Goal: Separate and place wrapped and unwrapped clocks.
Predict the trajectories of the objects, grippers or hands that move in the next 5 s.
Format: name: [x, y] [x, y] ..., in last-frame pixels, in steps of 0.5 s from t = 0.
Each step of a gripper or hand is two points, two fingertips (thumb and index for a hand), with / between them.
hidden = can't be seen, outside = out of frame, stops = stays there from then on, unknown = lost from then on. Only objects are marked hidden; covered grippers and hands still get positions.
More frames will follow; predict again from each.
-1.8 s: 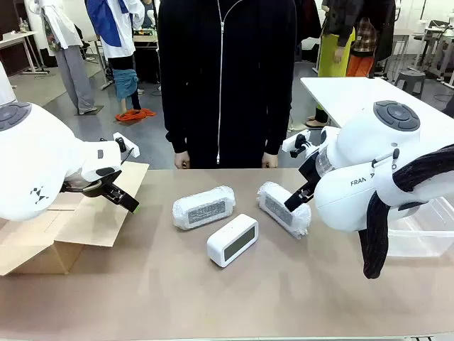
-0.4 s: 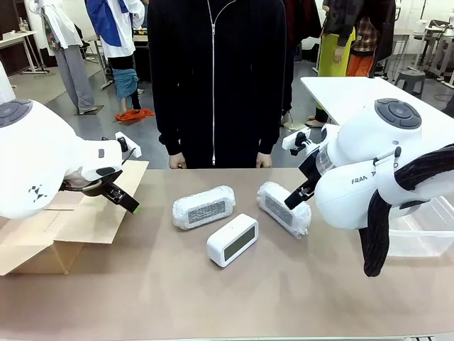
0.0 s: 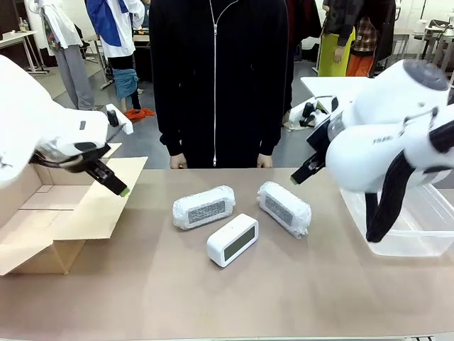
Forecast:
hand on the left: [186, 168]/[179, 172] [187, 168]/[180, 172] [186, 168]/[180, 172] [186, 168]/[180, 172] [187, 168]/[180, 172] [186, 168]/[180, 172] [189, 164]/[182, 167] [197, 140]/[191, 145] [205, 116]/[196, 127] [207, 121]/[196, 138] [209, 127]/[196, 148]
robot's left gripper: [124, 192]/[103, 172] [91, 164]/[77, 139] [33, 158]/[32, 128] outside outside outside stops
robot's right gripper: [316, 162]/[294, 180] [329, 127]/[314, 143] [344, 119]/[335, 132] [366, 112]/[363, 130] [384, 128]/[385, 150] [389, 128]/[390, 150] stops

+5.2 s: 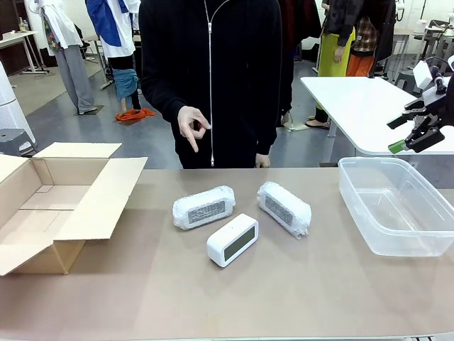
hand on the left: [211, 128]/[197, 151] [213, 128]/[199, 151] [213, 129]/[200, 152] [216, 129]/[204, 153] [216, 129]/[203, 152] [217, 128]/[206, 151] stops
robot's left gripper: outside outside outside [47, 157]/[60, 135] [109, 156]/[119, 136] [147, 171]/[151, 152] [173, 188]/[173, 167] [192, 208]/[188, 188] [198, 210]/[190, 191] [198, 216]/[190, 196] [193, 219]/[190, 206]

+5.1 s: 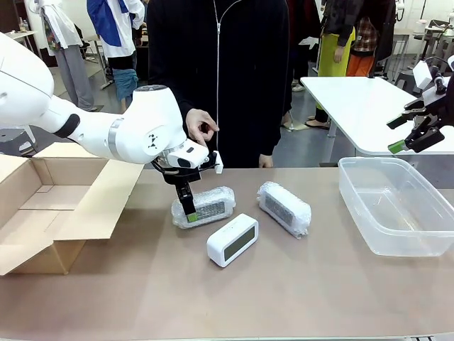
bubble-wrapped clock: [203, 207] [203, 206] [204, 205] [194, 186] [186, 172] [185, 169] [185, 170] [185, 169] [184, 164] [155, 135] [105, 139]
hand on the left: [218, 129]/[207, 151] [212, 129]/[201, 150] [194, 137]/[181, 153] [186, 160]/[179, 167] [185, 168]/[179, 171] stops
robot's left gripper: [192, 219]/[189, 207] [190, 213]/[189, 212] [190, 214]/[189, 205] [179, 191]/[180, 189] [164, 175]/[170, 165] [164, 175]/[171, 163] [164, 175]/[171, 164] [164, 175]/[171, 164] [164, 174]/[170, 162] [148, 145]/[143, 134] [93, 143]/[79, 135]

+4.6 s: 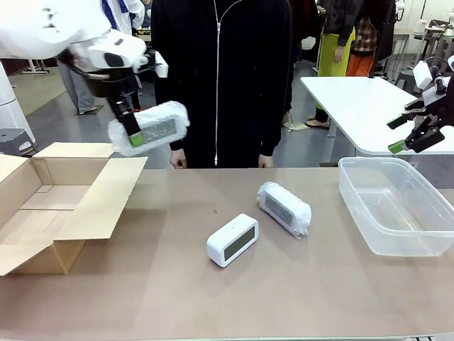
bubble-wrapped clock: [149, 129] [93, 141] [38, 153] [18, 169] [23, 186] [31, 197] [39, 207] [43, 214] stops
robot's left gripper: [138, 142]/[132, 131] [81, 144]/[65, 136] [29, 169]/[9, 165] [14, 185]/outside [24, 199]/[8, 196] [45, 212]/[24, 209] [46, 208]/[21, 204] [43, 200]/[15, 195] [35, 188]/[7, 180] stops

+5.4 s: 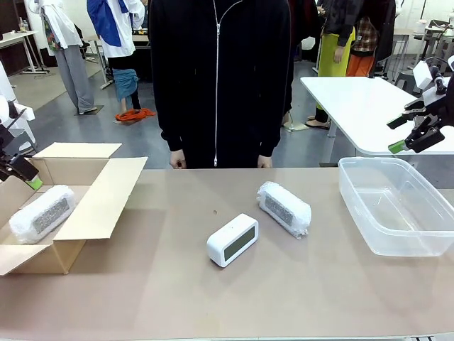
hand on the left: [185, 168]/[179, 171] [186, 168]/[179, 171] [186, 168]/[179, 171] [186, 168]/[179, 171] [186, 168]/[179, 171] [186, 168]/[179, 171] [186, 168]/[179, 171] [186, 168]/[179, 171] [185, 168]/[178, 171] [180, 168]/[173, 172] [176, 168]/[169, 172]
hand on the right: [258, 168]/[265, 171] [259, 168]/[265, 171] [259, 168]/[265, 171] [259, 168]/[265, 171] [259, 168]/[265, 171] [259, 168]/[265, 171] [258, 168]/[265, 171] [257, 159]/[265, 163] [254, 141]/[269, 149] [254, 133]/[275, 147] [253, 133]/[276, 147]
robot's left gripper: [37, 186]/[9, 178] [37, 186]/[9, 178] [37, 185]/[13, 174] [7, 196]/[6, 174] outside outside outside stops

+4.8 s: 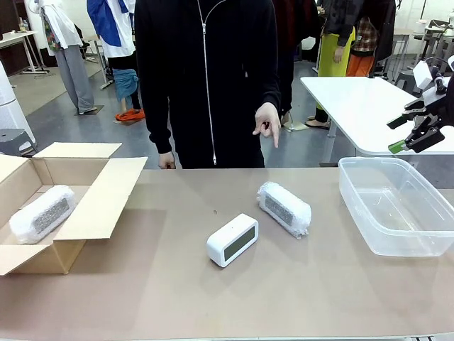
hand on the left: [175, 168]/[167, 172] [179, 168]/[172, 172] [184, 168]/[177, 171] stops
robot's left gripper: outside outside outside outside [4, 180]/[34, 157] [56, 182]/[87, 161] [111, 183]/[138, 164] [162, 185]/[185, 165] [199, 193]/[219, 175] [236, 193]/[257, 176] [255, 207]/[277, 192]

